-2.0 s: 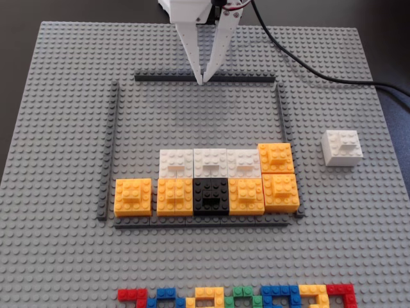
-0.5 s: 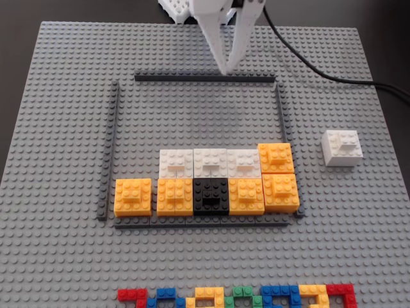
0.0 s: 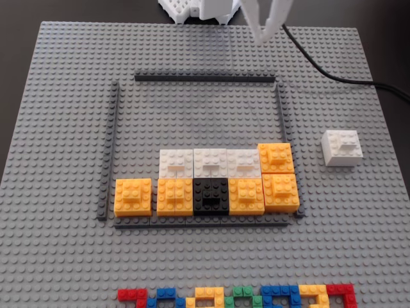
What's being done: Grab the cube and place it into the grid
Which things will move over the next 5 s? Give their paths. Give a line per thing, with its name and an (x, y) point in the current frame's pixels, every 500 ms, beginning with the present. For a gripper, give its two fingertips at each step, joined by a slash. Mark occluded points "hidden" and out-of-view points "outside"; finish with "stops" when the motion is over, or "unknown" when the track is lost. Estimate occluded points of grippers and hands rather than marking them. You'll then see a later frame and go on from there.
white lego cube: (342, 148) (342, 148) (342, 148) (342, 148) (342, 148) (342, 148) (342, 148) (342, 148) (342, 148) (341, 145) (343, 131)
white robot gripper: (259, 44)/(264, 41) (307, 44)/(313, 40) (342, 82)/(367, 80) (344, 110)/(401, 110) (338, 131)/(396, 130) (338, 135)/(394, 135) (333, 142)/(389, 141) (336, 144)/(387, 143) (335, 144)/(370, 143) (335, 141)/(357, 138) (336, 124)/(359, 122)

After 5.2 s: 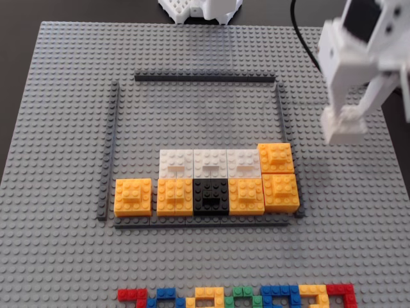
white lego cube: (344, 125) (314, 89) (273, 59) (211, 78) (151, 104) (146, 122) (141, 140) (136, 158) (142, 164) stops
white robot gripper: (336, 118)/(359, 115) (305, 78)/(331, 76) (261, 45)/(289, 44) (198, 64)/(225, 66) (139, 90)/(164, 94) (135, 110)/(159, 114) (131, 130)/(153, 134) (127, 150)/(148, 153) (132, 159)/(152, 162) (131, 163)/(152, 165) (128, 163)/(154, 167)

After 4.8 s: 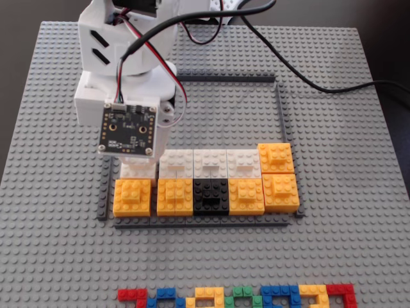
white robot gripper: (128, 163)/(149, 166) (127, 163)/(161, 167) (124, 165)/(158, 170) (122, 158)/(153, 161) (124, 112)/(138, 112) (138, 77)/(145, 74) outside outside outside outside (215, 90)/(220, 87)

